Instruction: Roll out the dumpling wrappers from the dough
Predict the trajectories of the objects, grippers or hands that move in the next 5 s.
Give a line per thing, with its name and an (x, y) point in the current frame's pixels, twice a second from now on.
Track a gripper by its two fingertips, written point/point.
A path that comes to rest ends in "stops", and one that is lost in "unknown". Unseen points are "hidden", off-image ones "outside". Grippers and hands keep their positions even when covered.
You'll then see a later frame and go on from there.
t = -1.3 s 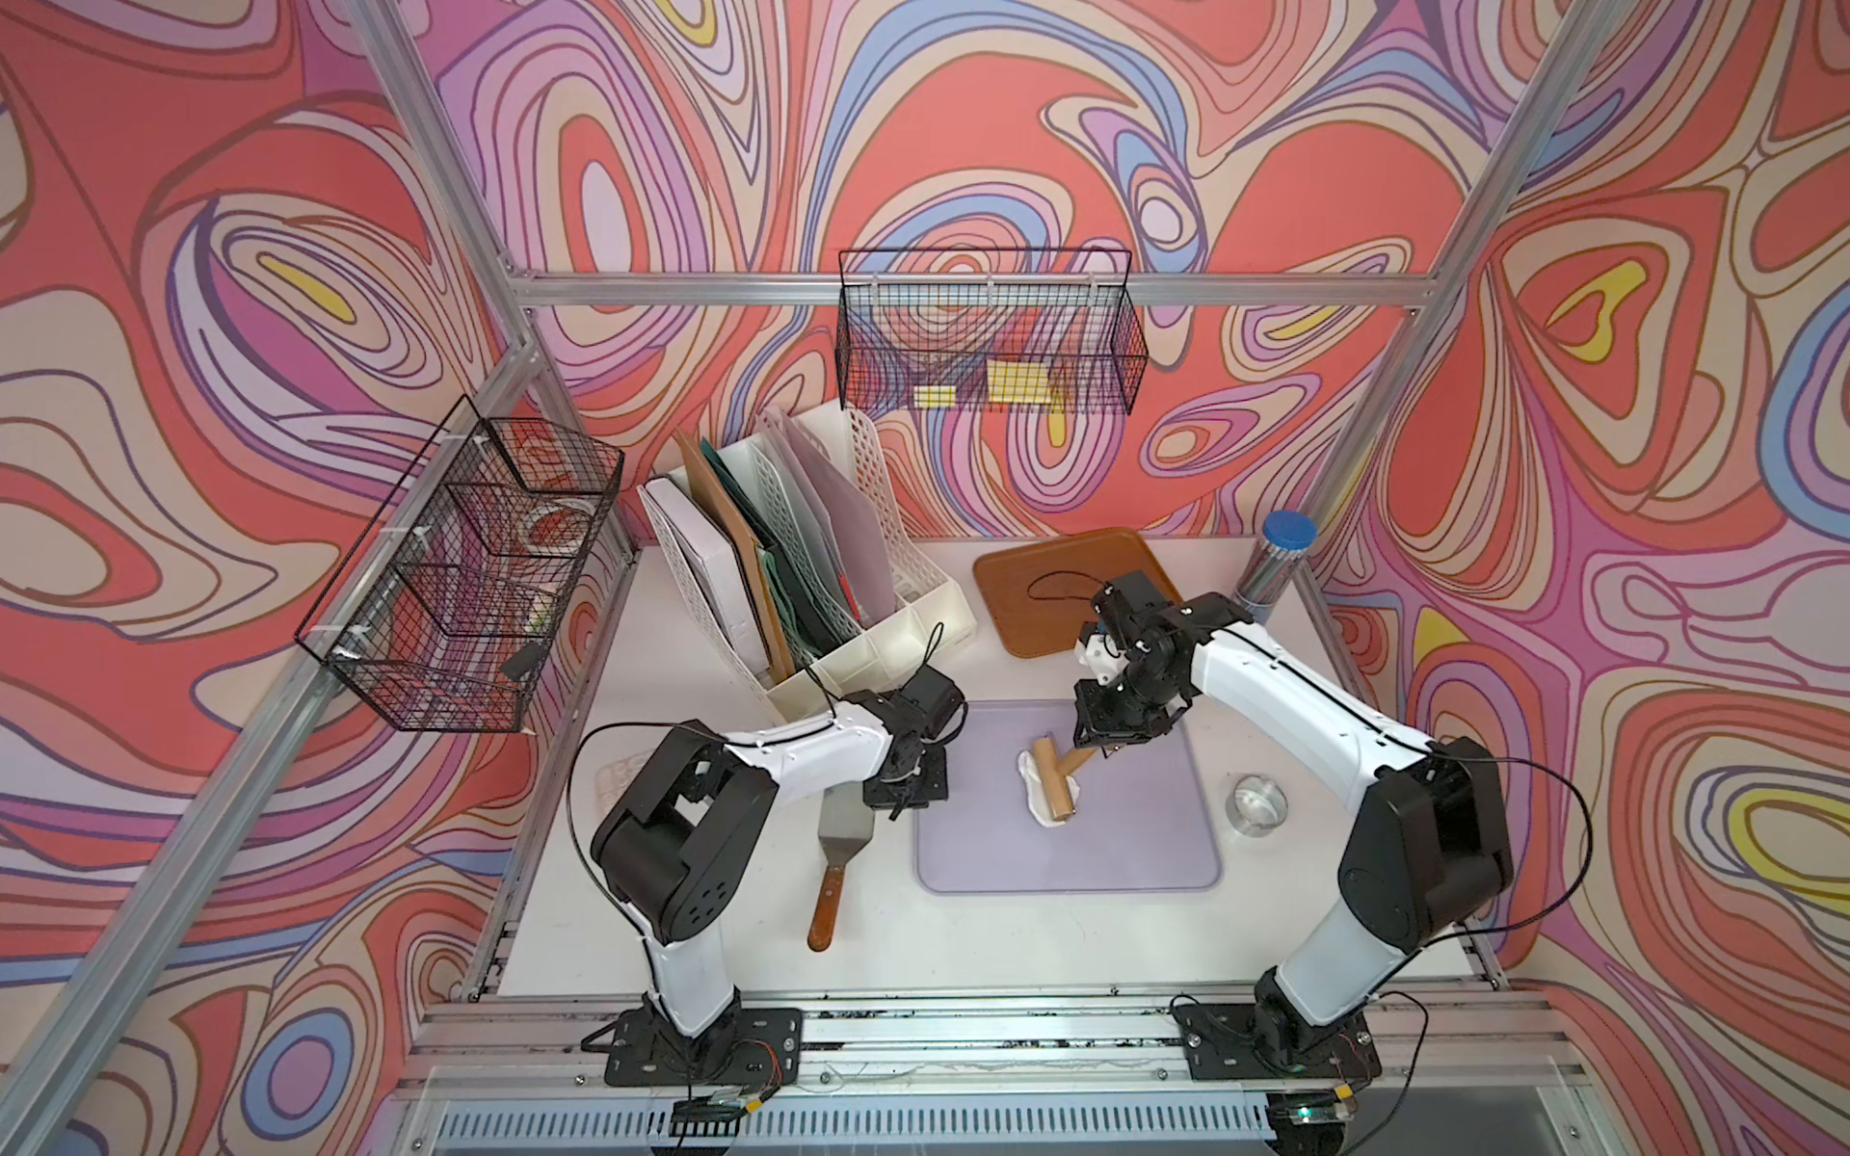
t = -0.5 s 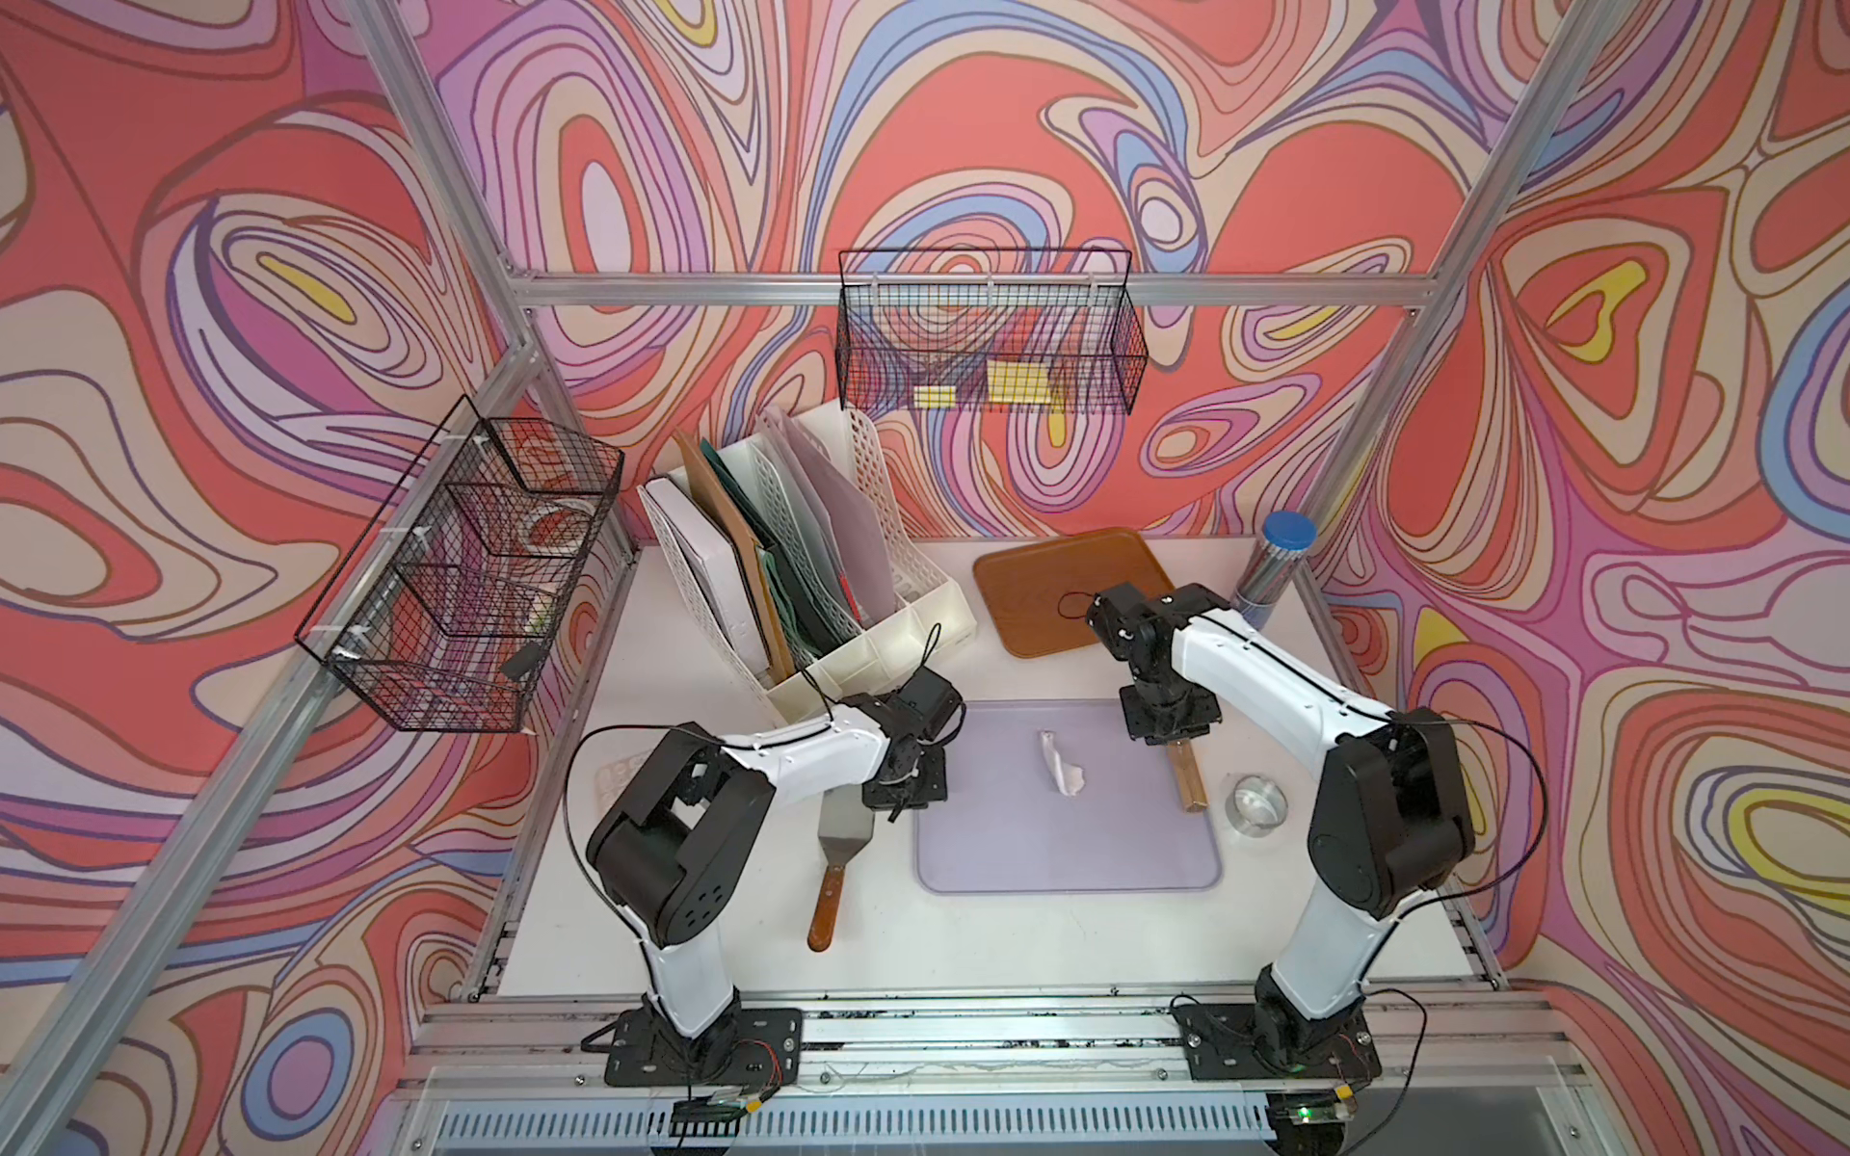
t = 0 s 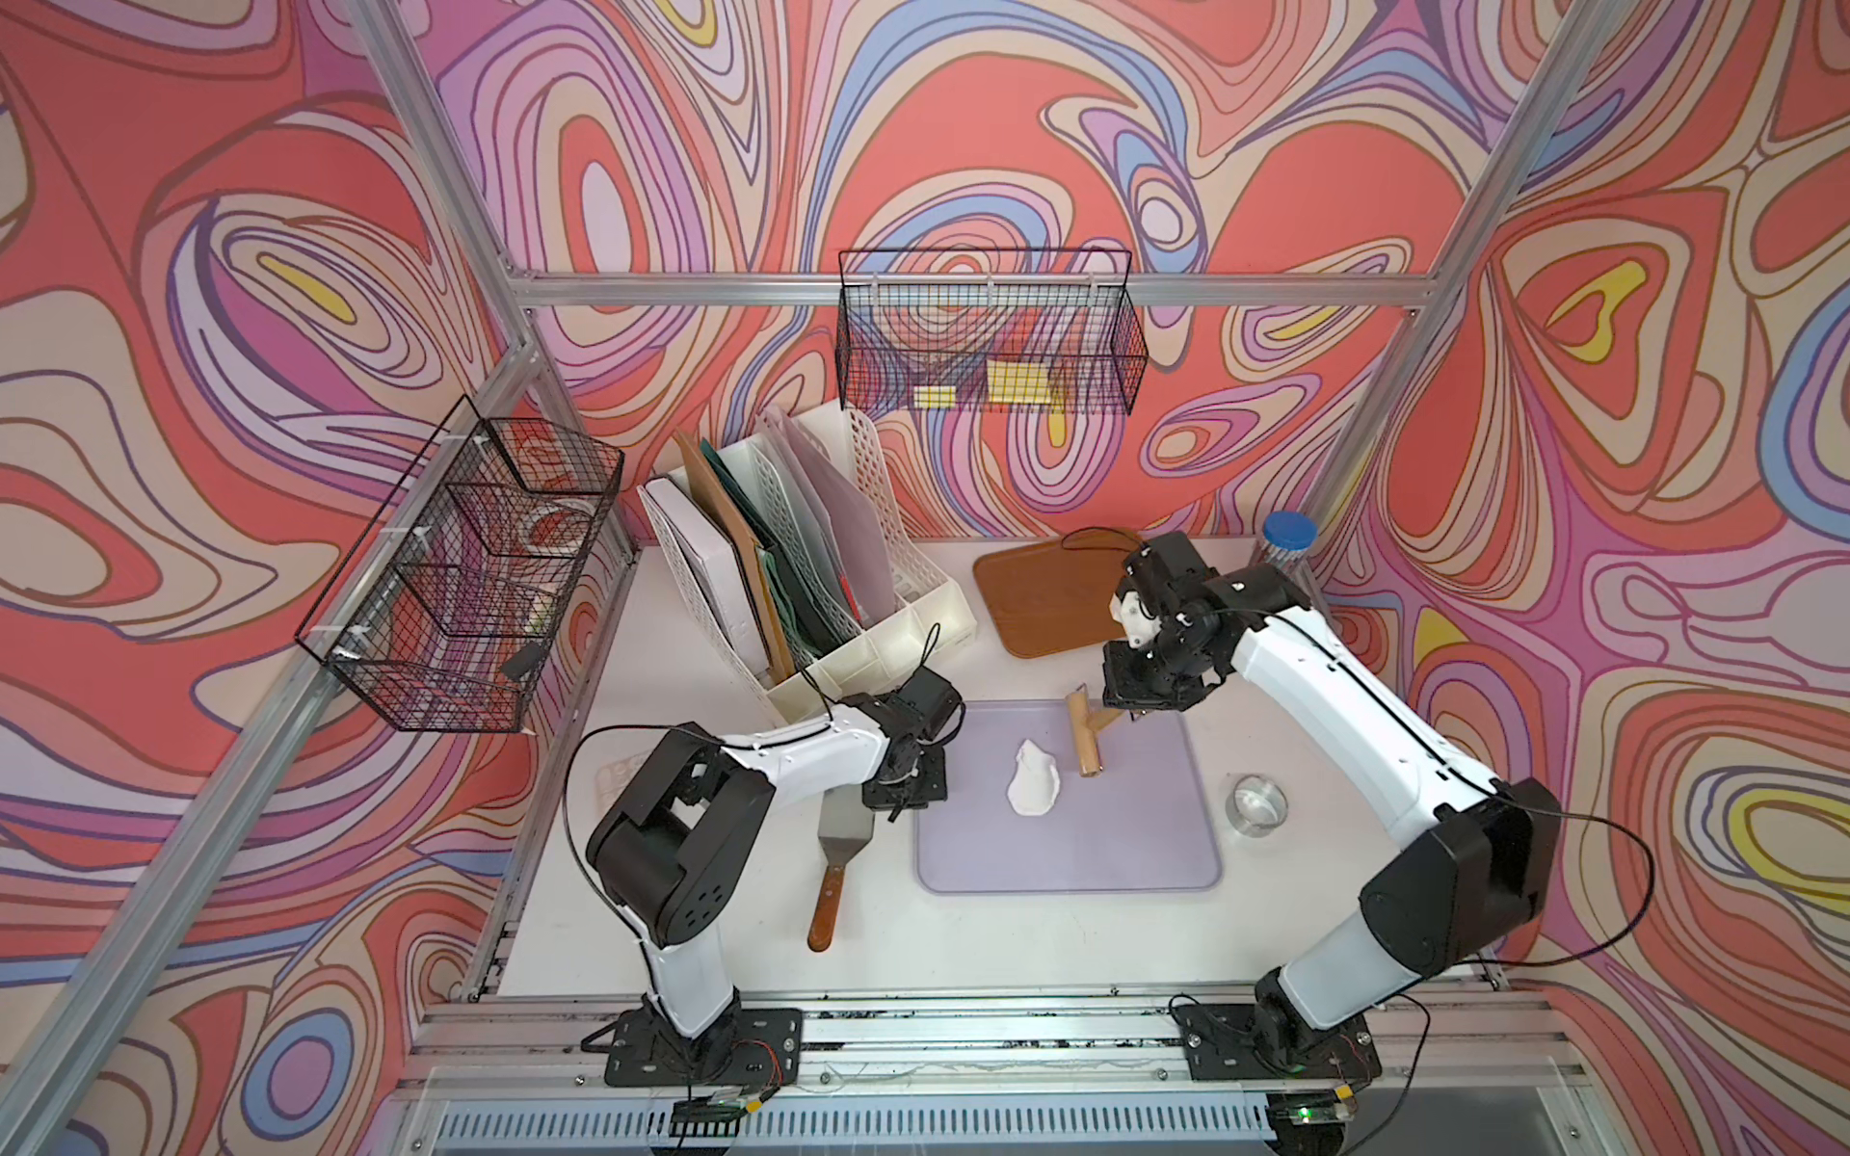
wooden dough roller: (1093, 725) (1053, 737) (1014, 748) (980, 757) (1009, 731) (1039, 724) (1046, 744) (1046, 756) (1039, 754) (1031, 751) (1024, 746)
white dough: (1032, 777) (1023, 774) (1013, 771) (1005, 767) (1020, 765) (1023, 764) (1023, 763) (1026, 763) (1019, 763) (1011, 759) (1004, 753)
robot's right gripper: (1106, 700)/(1126, 700) (1080, 735)/(1098, 741) (1061, 744)/(1079, 750) (1007, 732)/(1022, 738) (1012, 689)/(1028, 695) (1065, 695)/(1081, 702) (1070, 723)/(1087, 730) (1062, 728)/(1081, 734) (1053, 730)/(1071, 734) (1039, 726)/(1056, 730) (1031, 723)/(1047, 727)

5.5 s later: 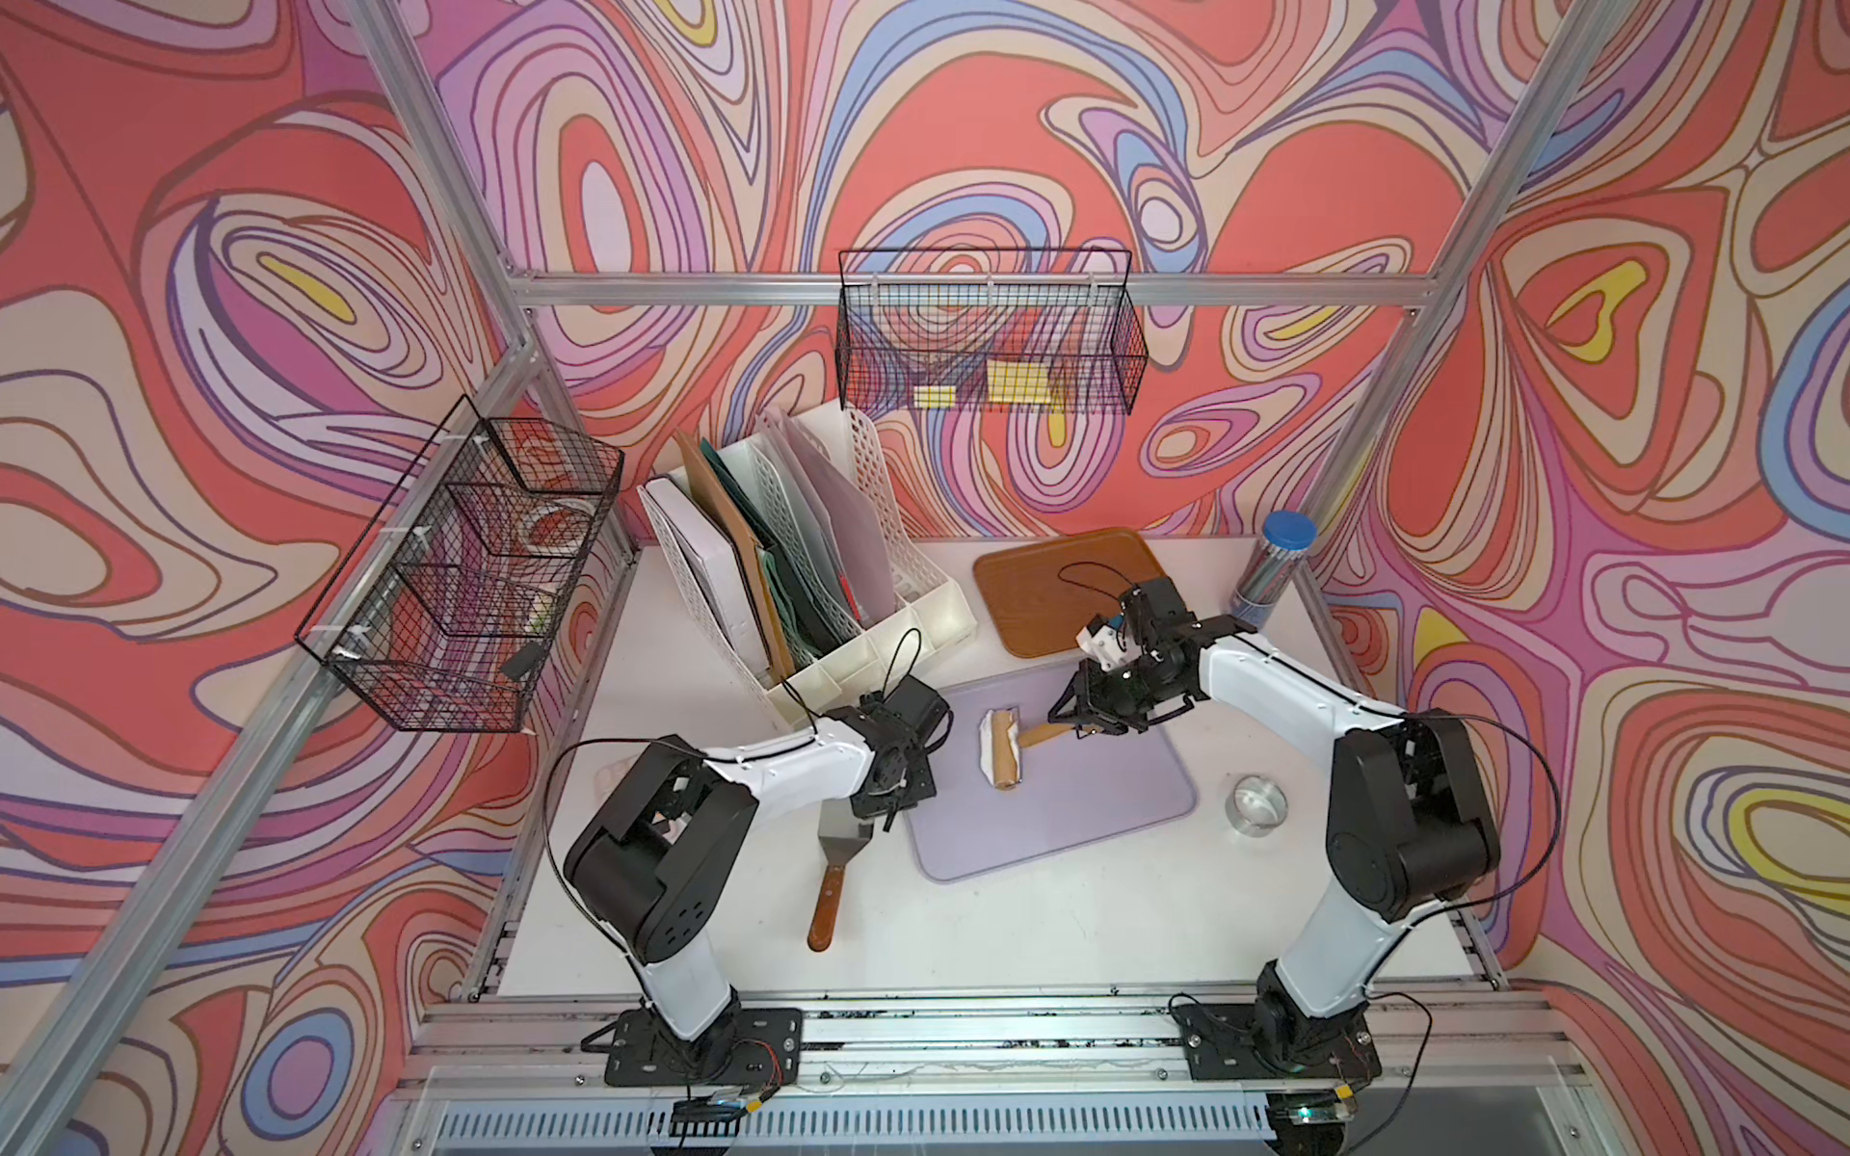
wooden dough roller: (1020, 743) (1041, 740) (1060, 737) (1070, 740) (1072, 740) (1023, 740) (999, 740) (990, 741) (1043, 746) (1067, 749) (1084, 749)
white dough: (997, 746) (1021, 742) (1043, 740) (1053, 740) (1055, 740) (1009, 743) (983, 743) (973, 744) (1023, 751) (1046, 751) (1069, 749)
robot's right gripper: (1057, 725)/(1071, 731) (1086, 725)/(1100, 732) (1097, 724)/(1112, 731) (1106, 724)/(1122, 731) (1101, 721)/(1115, 728) (1054, 720)/(1067, 726) (1007, 720)/(1021, 725) (1019, 719)/(1033, 724) (1096, 727)/(1110, 734) (1104, 732)/(1119, 739) (1118, 728)/(1134, 735)

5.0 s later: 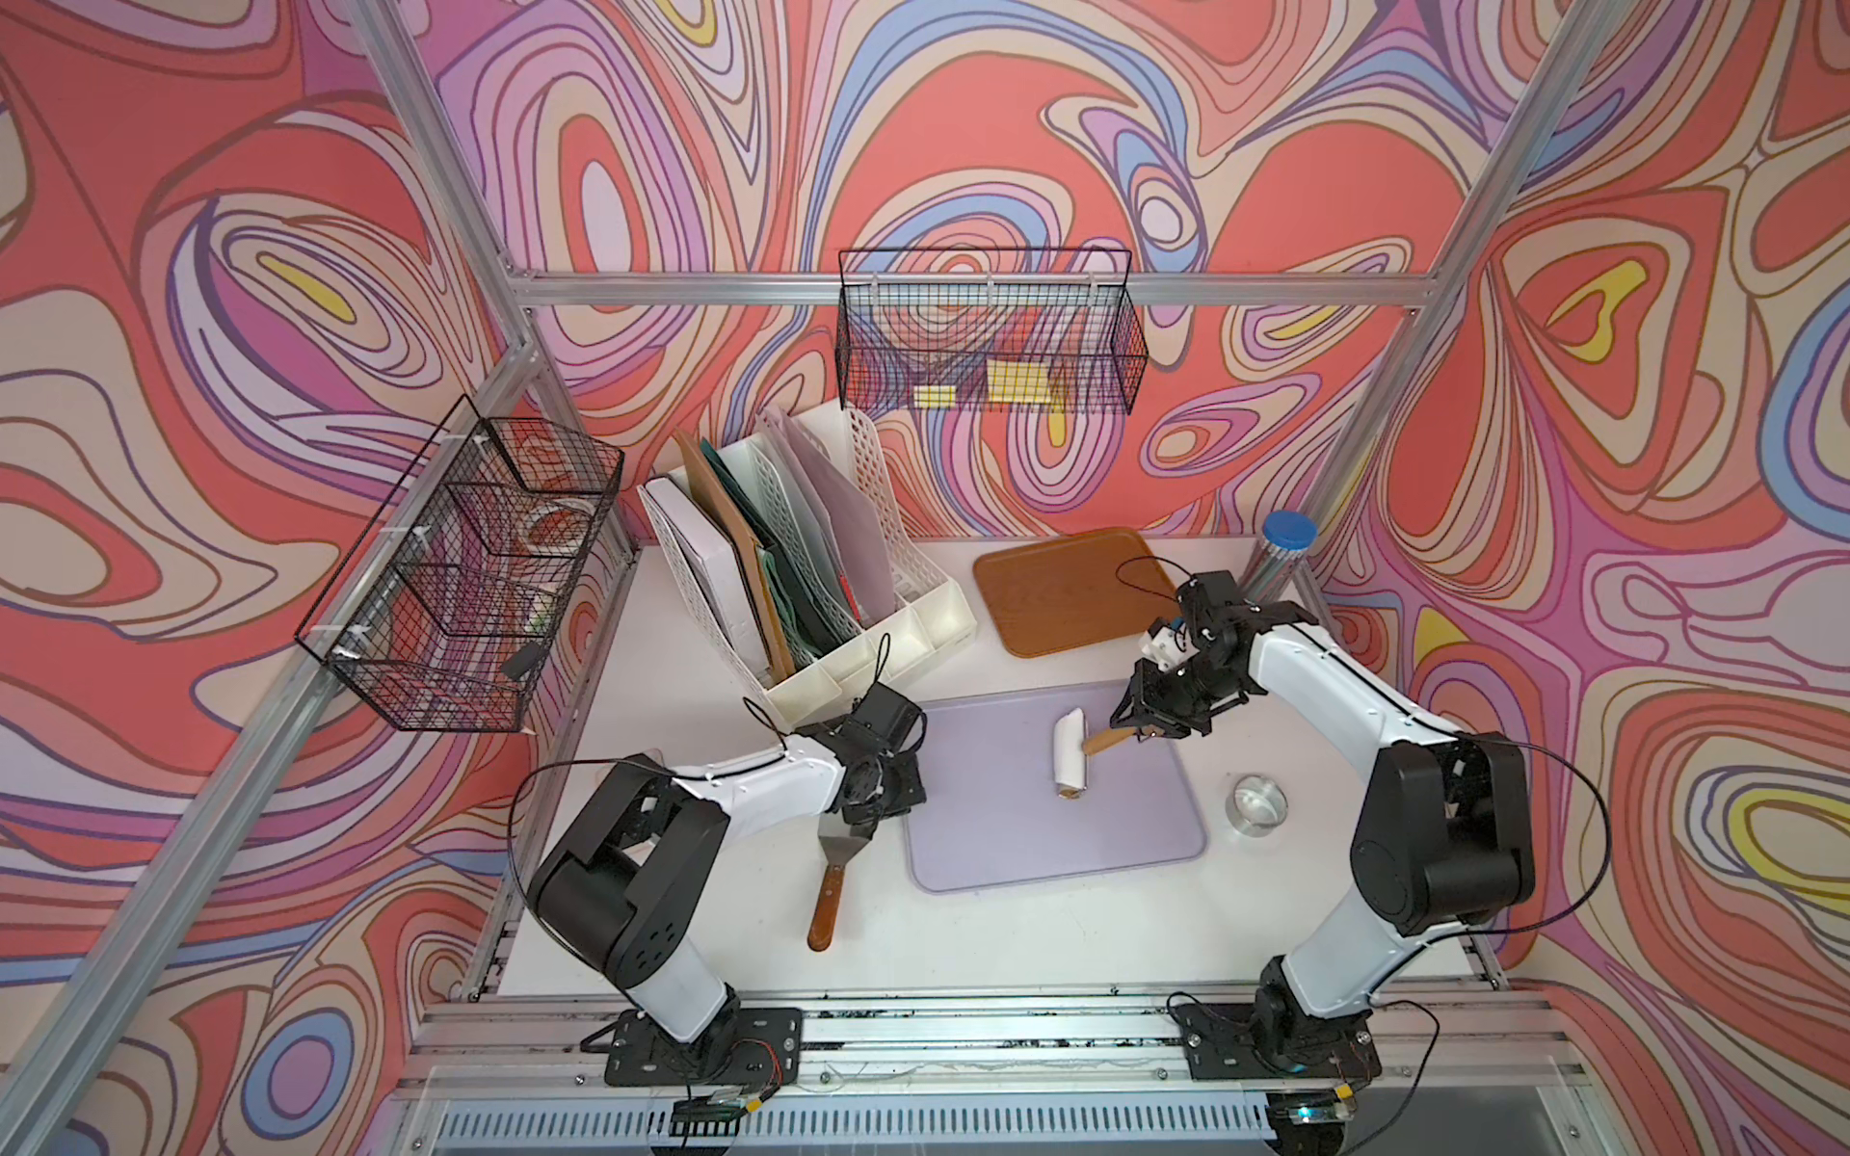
wooden dough roller: (1084, 749) (1106, 749) (1085, 742) (988, 740) (971, 747) (978, 754) (983, 754) (1008, 753) (1015, 753) (998, 756) (993, 757)
white dough: (1069, 749) (1094, 749) (1073, 744) (972, 745) (955, 753) (964, 760) (967, 760) (991, 757) (997, 756) (979, 761) (973, 763)
robot's left gripper: (900, 800)/(903, 799) (900, 800)/(902, 799) (878, 802)/(881, 801) (880, 805)/(883, 804) (878, 787)/(914, 776) (915, 785)/(952, 777) (925, 779)/(961, 771) (908, 781)/(945, 774) (942, 750)/(1010, 744) (901, 768)/(969, 757) (895, 762)/(963, 755)
robot's right gripper: (1118, 728)/(1134, 735) (1136, 724)/(1153, 730) (1129, 717)/(1148, 720) (1009, 698)/(1022, 702) (1001, 729)/(1014, 734) (1010, 728)/(1023, 732) (1011, 728)/(1024, 733) (1051, 723)/(1064, 729) (1052, 725)/(1065, 730) (1025, 730)/(1038, 736) (1025, 731)/(1038, 736)

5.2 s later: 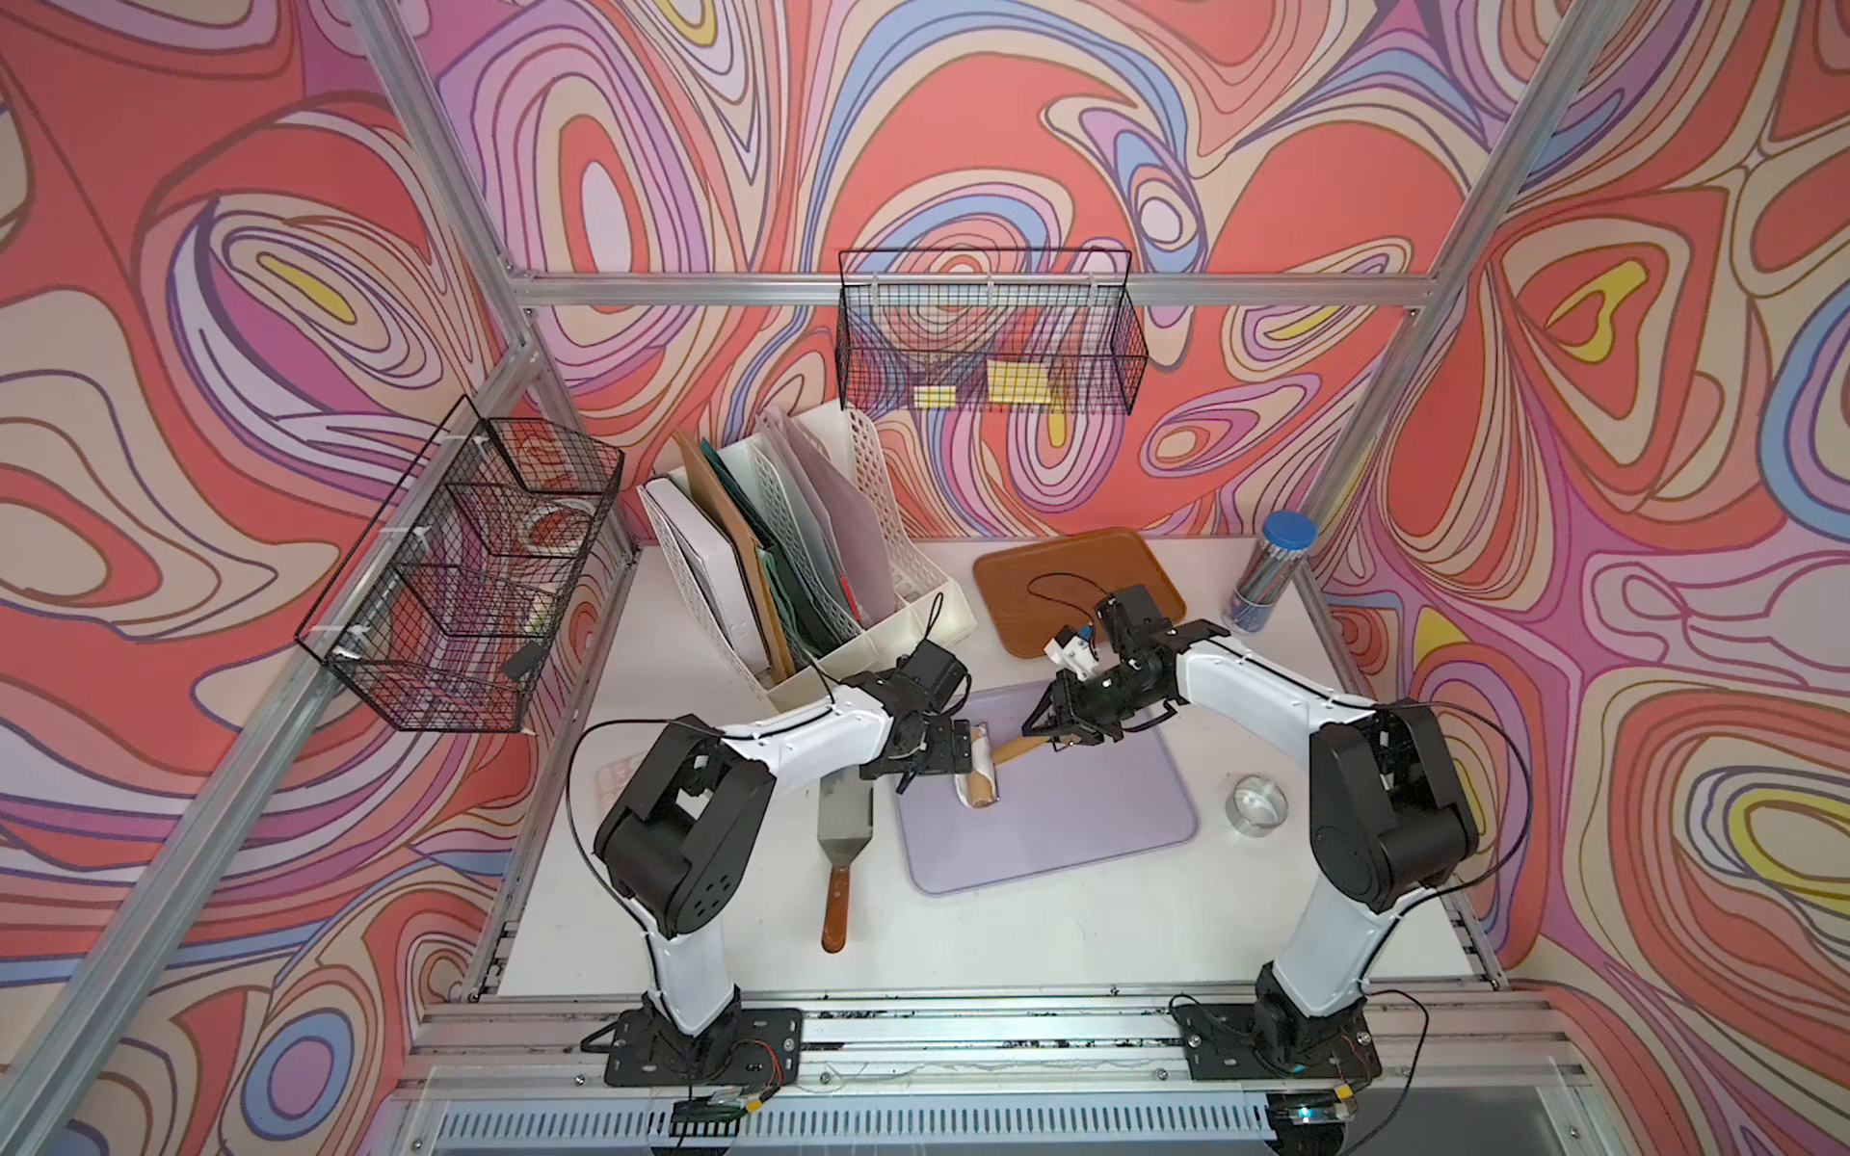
wooden dough roller: (994, 757) (994, 757) (1004, 756) (1040, 752) (1023, 754) (1027, 752) (1047, 743) (1066, 734) (1061, 733) (1017, 746) (993, 750)
white dough: (974, 763) (974, 763) (983, 762) (1013, 760) (995, 772) (999, 774) (1005, 771) (1011, 768) (1009, 767) (994, 770) (989, 772)
robot's left gripper: (891, 762)/(960, 757) (897, 764)/(966, 761) (891, 763)/(959, 765) (877, 769)/(945, 772) (918, 737)/(990, 740) (921, 749)/(989, 759) (915, 755)/(982, 766) (915, 755)/(982, 765) (927, 731)/(999, 736) (875, 767)/(939, 760) (883, 766)/(911, 763)
robot's right gripper: (1025, 731)/(1038, 736) (1025, 732)/(1038, 737) (1029, 732)/(1042, 737) (1071, 726)/(1085, 732) (1051, 729)/(1064, 734) (1050, 729)/(1063, 734) (1066, 727)/(1079, 733) (1105, 721)/(1120, 727) (1104, 696)/(1118, 702) (1042, 718)/(1056, 723) (1016, 723)/(1032, 729)

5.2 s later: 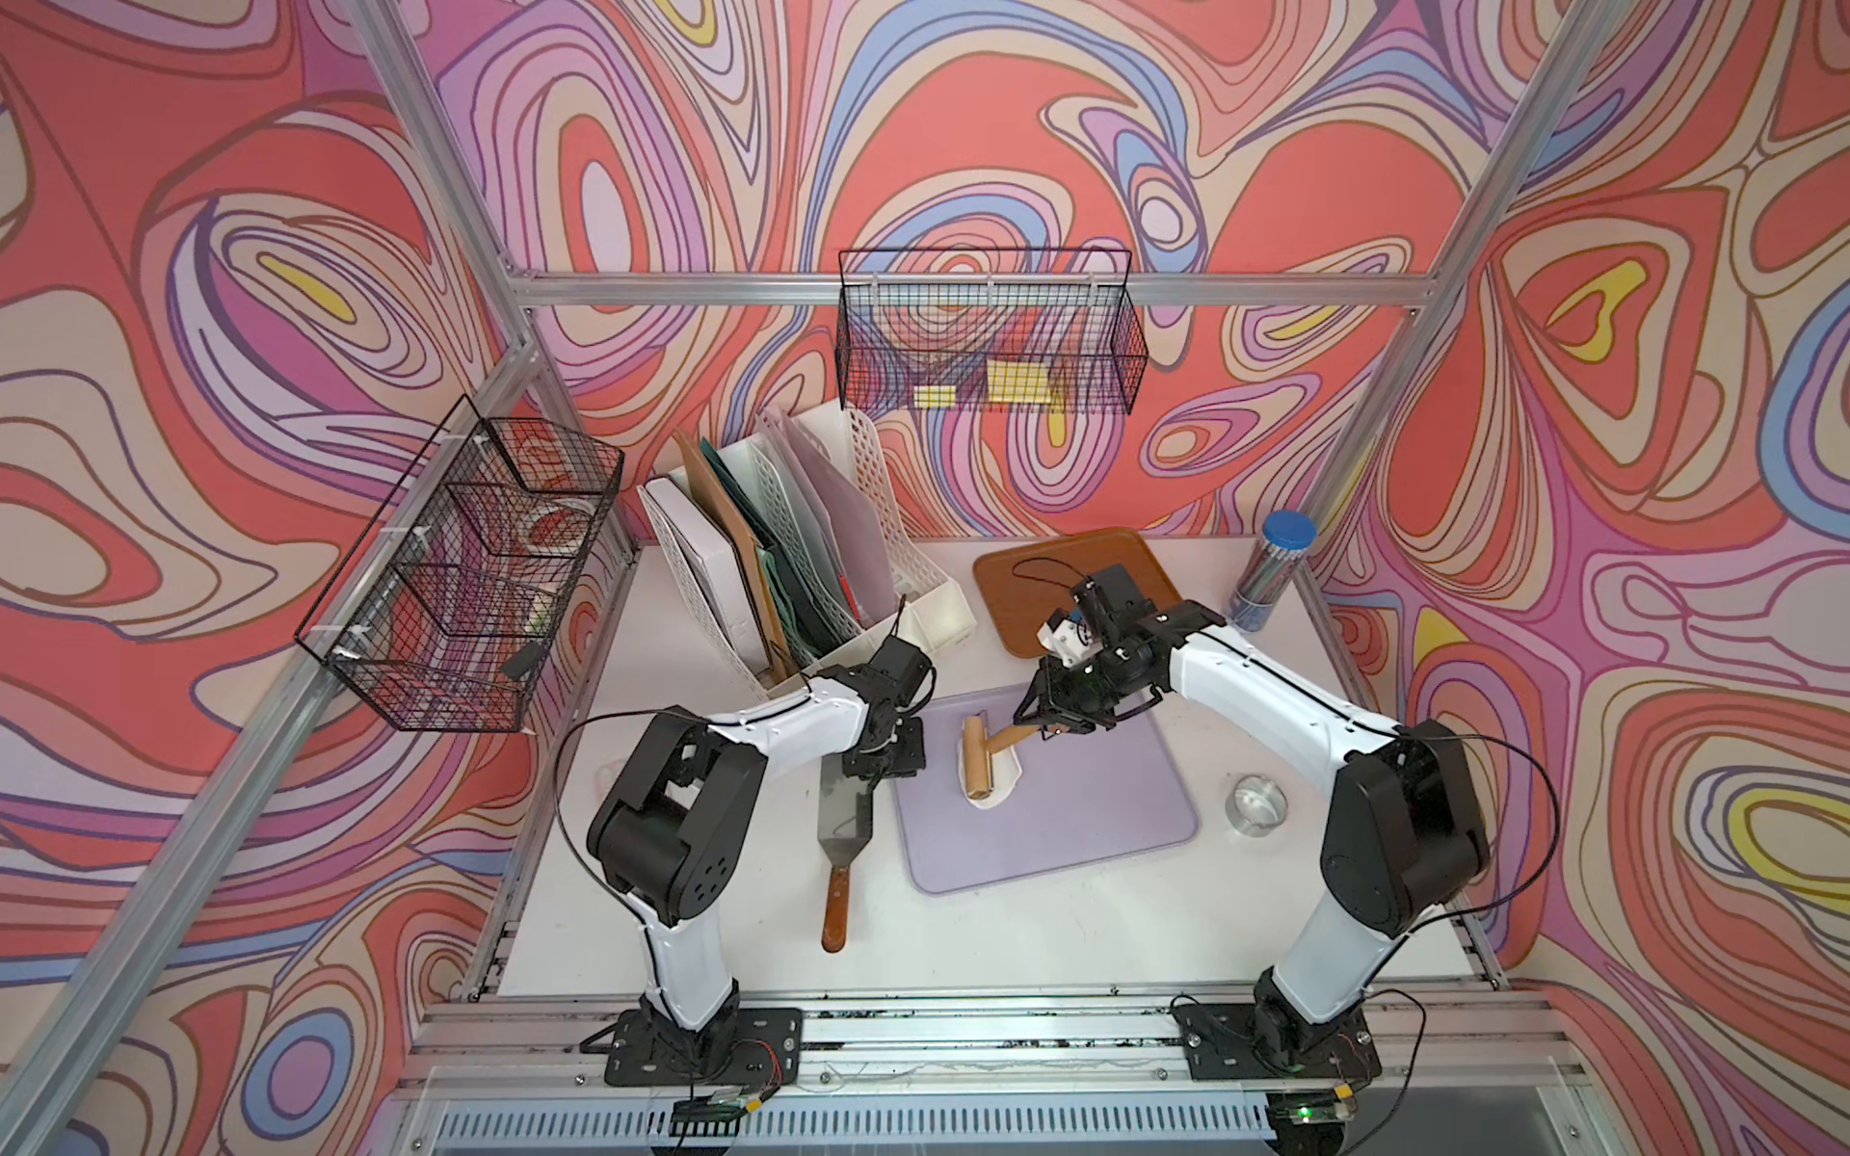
wooden dough roller: (989, 749) (972, 755) (956, 757) (969, 728) (1029, 739) (1079, 755) (1071, 739) (1016, 741) (1068, 733) (1060, 743) (1044, 760)
white dough: (989, 772) (984, 772) (981, 771) (989, 770) (1019, 762) (1061, 751) (1052, 739) (997, 742) (1053, 736) (1056, 748) (1050, 765)
robot's right gripper: (1015, 720)/(1030, 725) (1002, 728)/(1017, 734) (978, 729)/(992, 734) (1004, 695)/(1017, 700) (1072, 735)/(1085, 743) (1116, 738)/(1129, 747) (1127, 704)/(1142, 711) (1025, 724)/(1039, 729) (1092, 707)/(1109, 710) (1099, 695)/(1119, 689) (1036, 732)/(1054, 726)

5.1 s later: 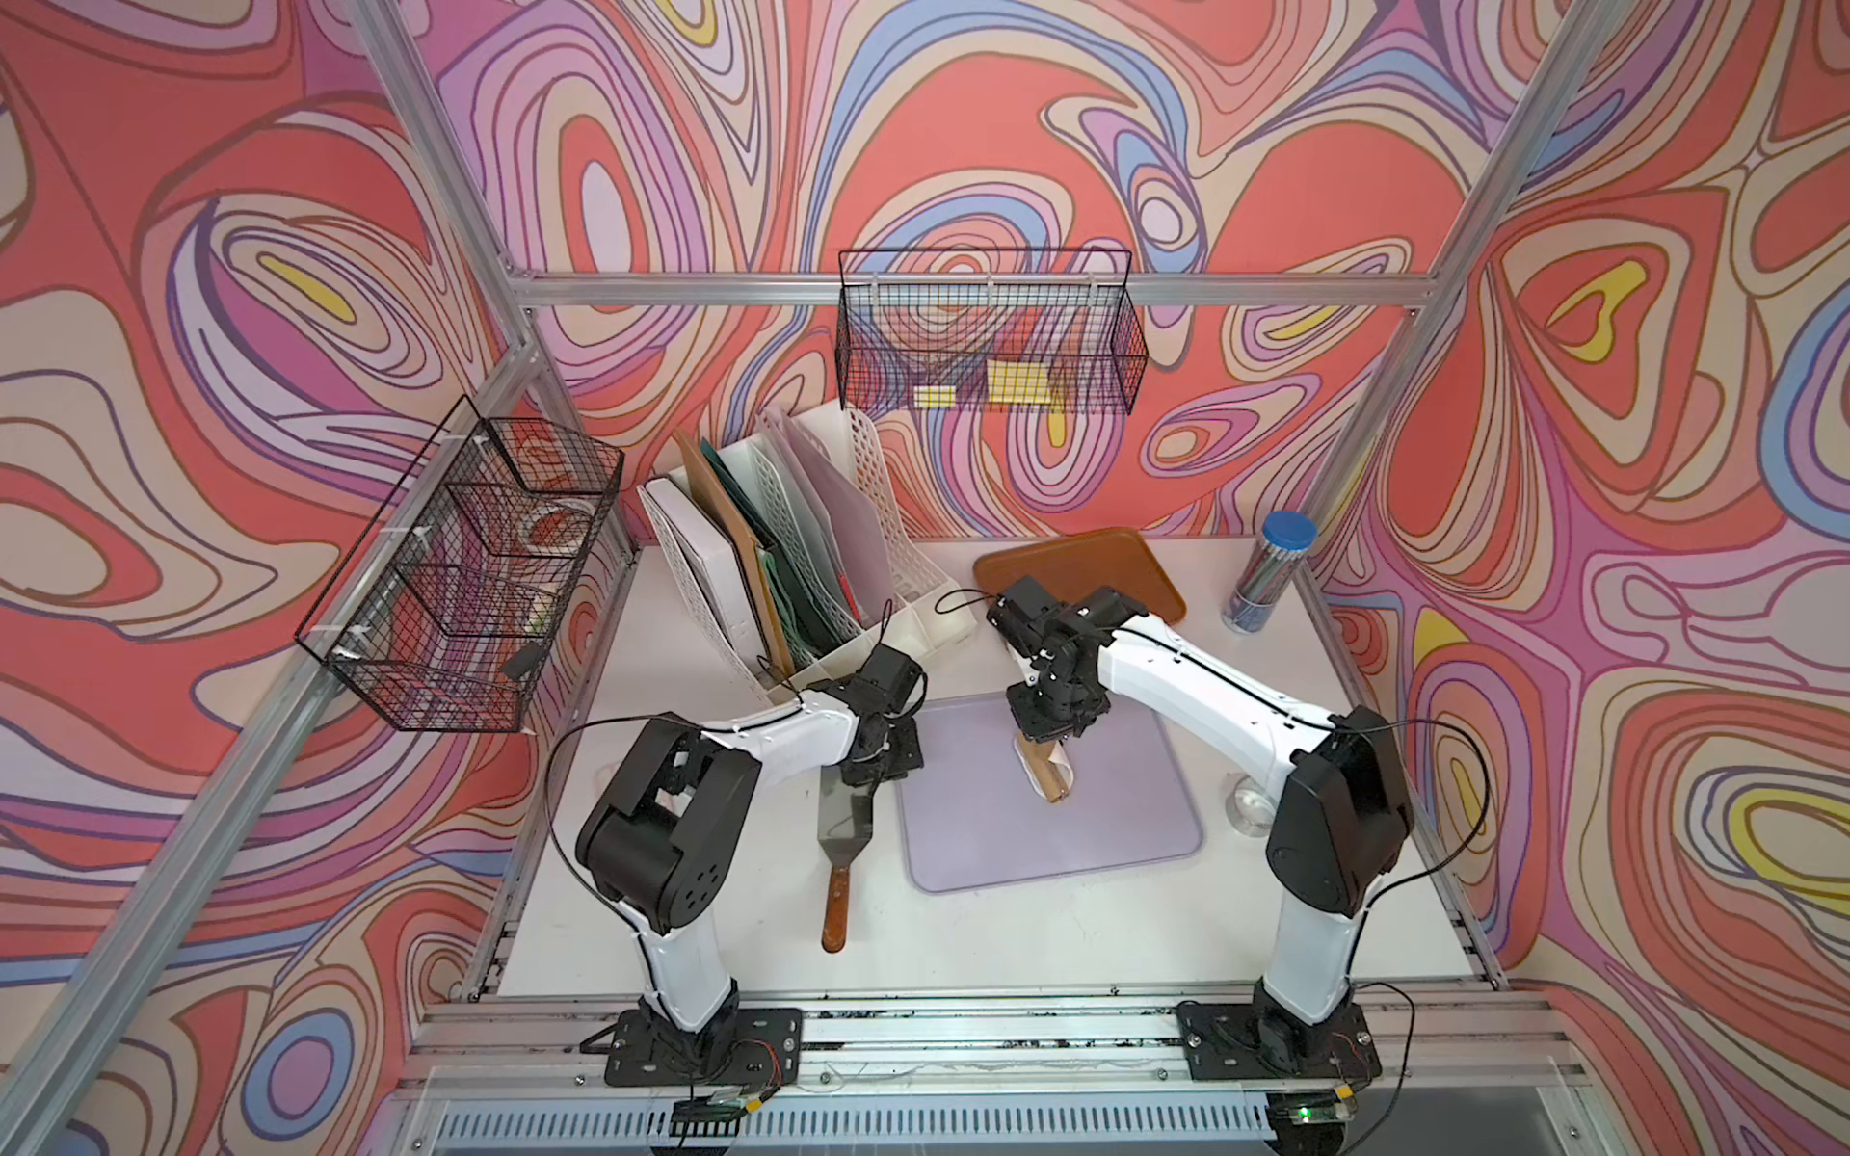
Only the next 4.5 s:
wooden dough roller: (1041, 763) (1049, 763) (1057, 763) (1052, 766) (1067, 763) (1078, 760) (1064, 751) (1042, 736) (1014, 725) (995, 711)
robot's right gripper: (1035, 733)/(1053, 727) (991, 745)/(1009, 742) (1013, 716)/(1029, 719) (1095, 740)/(1107, 754) (1107, 740)/(1120, 754) (1115, 735)/(1129, 748) (1097, 731)/(1112, 742) (1074, 720)/(1088, 730) (1046, 705)/(1060, 713) (1027, 702)/(1041, 710)

